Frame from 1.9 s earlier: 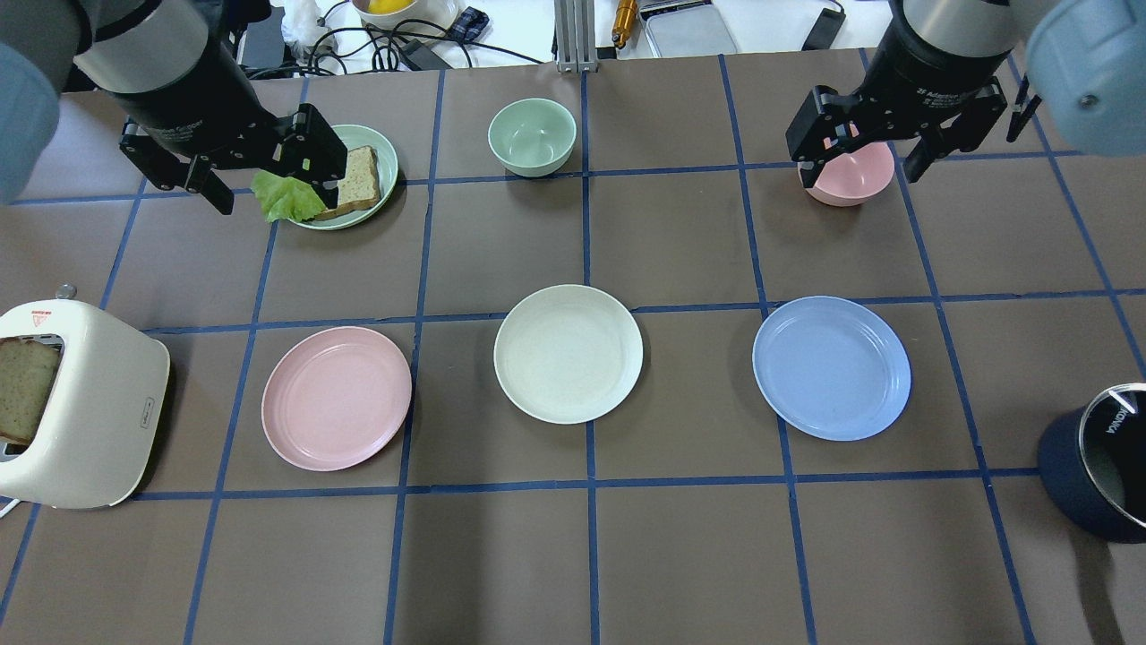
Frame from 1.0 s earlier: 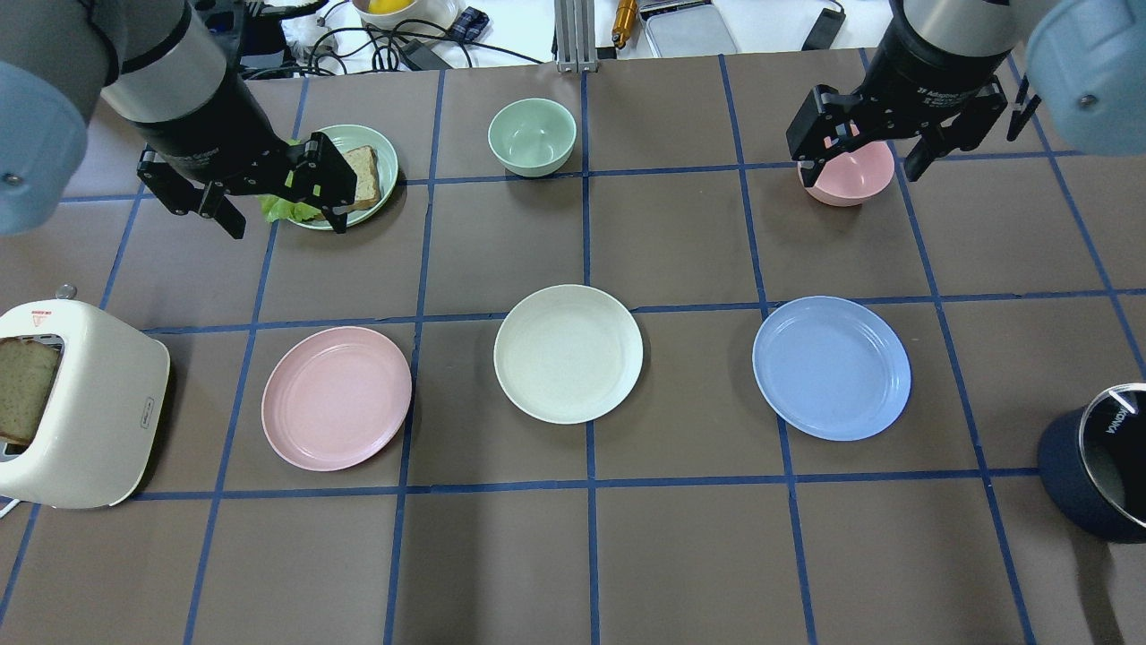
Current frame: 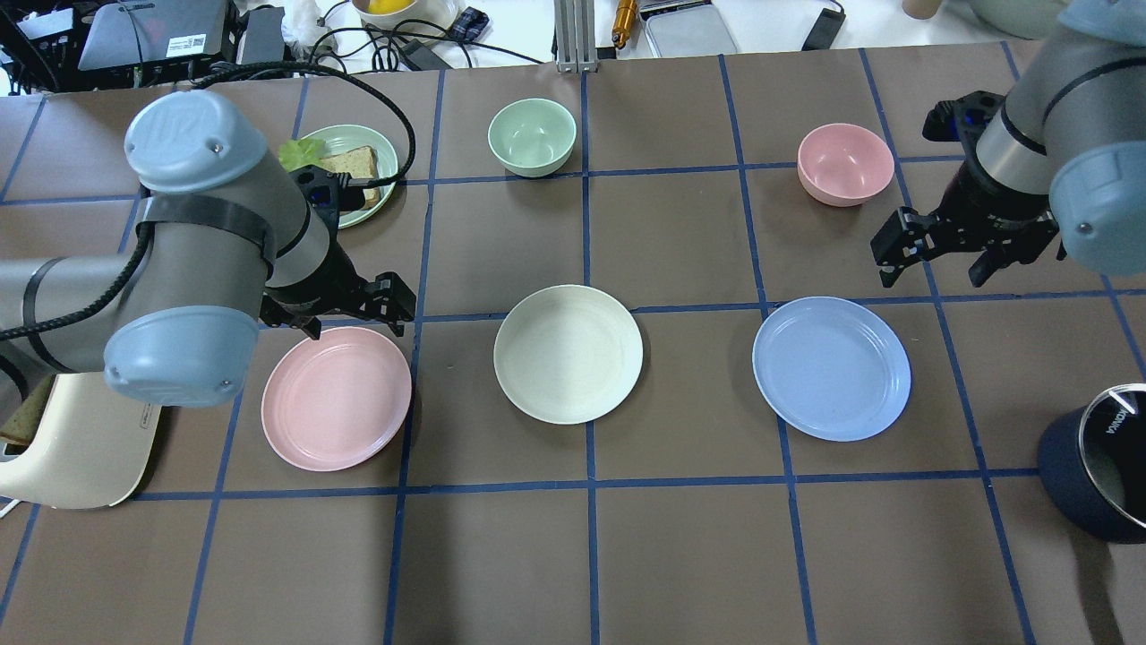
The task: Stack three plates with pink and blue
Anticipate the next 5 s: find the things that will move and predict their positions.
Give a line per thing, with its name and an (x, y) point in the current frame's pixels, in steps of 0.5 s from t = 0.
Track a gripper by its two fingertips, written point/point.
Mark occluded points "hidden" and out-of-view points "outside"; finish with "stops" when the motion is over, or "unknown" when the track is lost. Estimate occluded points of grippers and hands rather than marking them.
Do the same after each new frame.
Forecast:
blue plate: (831, 367) (831, 367) (831, 367) (831, 367) (828, 368) (832, 351) (841, 328) (842, 320) (847, 308) (851, 297) (849, 296)
robot's left gripper: (321, 331)/(397, 327) (339, 361)/(407, 356) (356, 375)/(414, 369) (370, 386)/(414, 381) (376, 400)/(417, 398) (390, 404)/(427, 404) (393, 401)/(429, 401) (399, 400)/(428, 400) (406, 401)/(423, 401) (405, 399)/(409, 399) (402, 376)/(406, 377)
robot's right gripper: (887, 278)/(968, 279) (900, 351)/(972, 357) (886, 368)/(952, 375) (878, 366)/(937, 373) (891, 370)/(904, 371) (903, 346)/(907, 347) (916, 318)/(919, 319) (917, 312)/(920, 313) (923, 304)/(926, 304) (928, 292)/(931, 292) (926, 289)/(929, 290)

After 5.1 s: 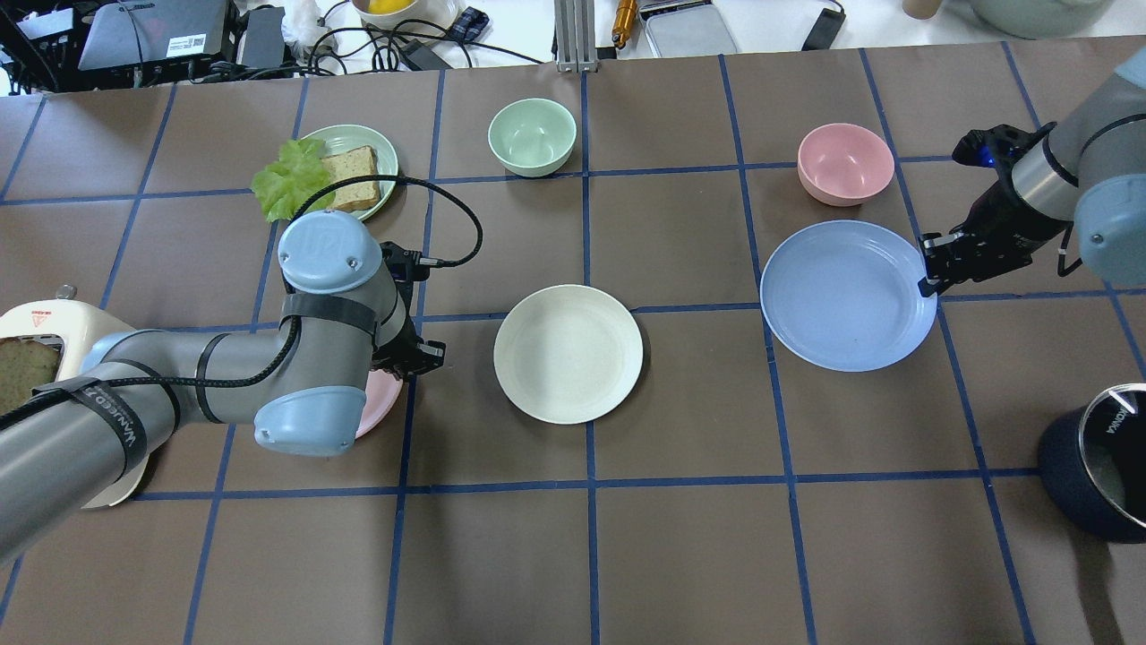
pink plate: (331, 373) (360, 331) (415, 315) (468, 311) (519, 312) (547, 325) (561, 339) stops
robot's left gripper: (403, 372)/(406, 372) (435, 336)/(438, 337) (491, 317)/(494, 318) (542, 307)/(546, 308) (590, 304)/(593, 304) (616, 310)/(619, 310) (628, 315)/(631, 315) stops

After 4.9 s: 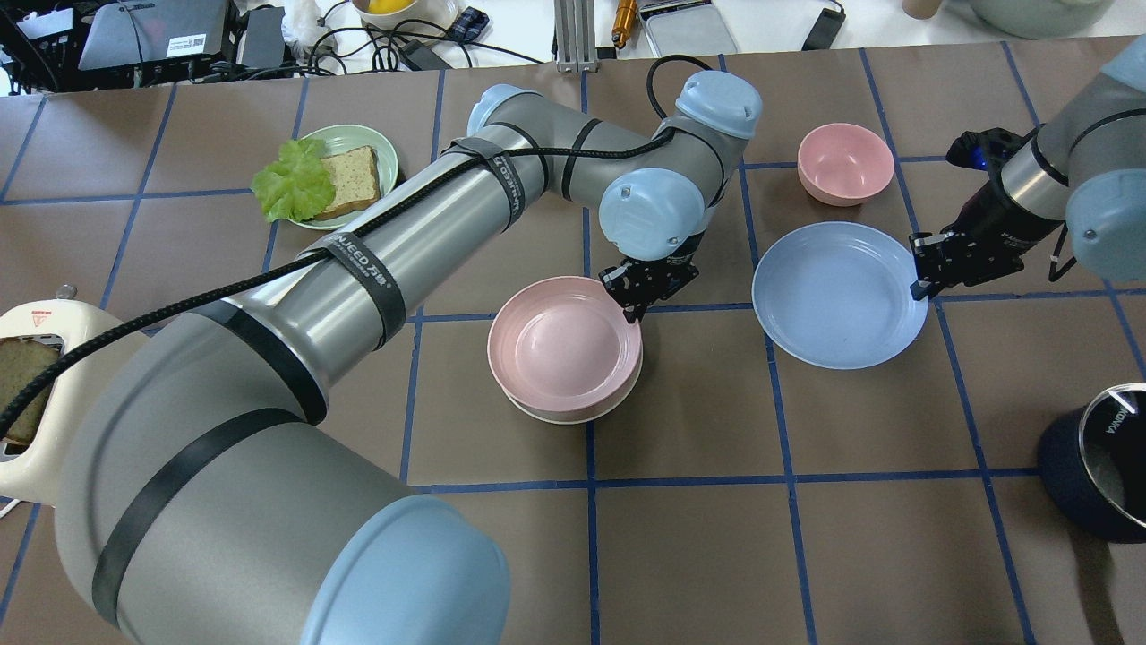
blue plate: (840, 296) (838, 296) (836, 296) (806, 299) (751, 300) (685, 300) (624, 312) (589, 316) (580, 326) stops
robot's left gripper: (628, 318)/(631, 317) (626, 319)/(630, 319) (613, 314)/(661, 302) (584, 281)/(651, 270) (502, 219)/(579, 218) (398, 183)/(482, 191) (304, 193)/(386, 205) (295, 206)/(376, 220) (295, 205)/(377, 220) (289, 202)/(372, 216) (289, 199)/(372, 211)
robot's right gripper: (918, 293)/(921, 293) (916, 294)/(919, 294) (915, 293)/(918, 294) (887, 295)/(890, 296) (831, 311)/(834, 312) (767, 305)/(770, 306) (695, 322)/(698, 323) (665, 328)/(668, 329) (653, 334)/(658, 336) (640, 313)/(690, 331) (690, 251)/(760, 266)

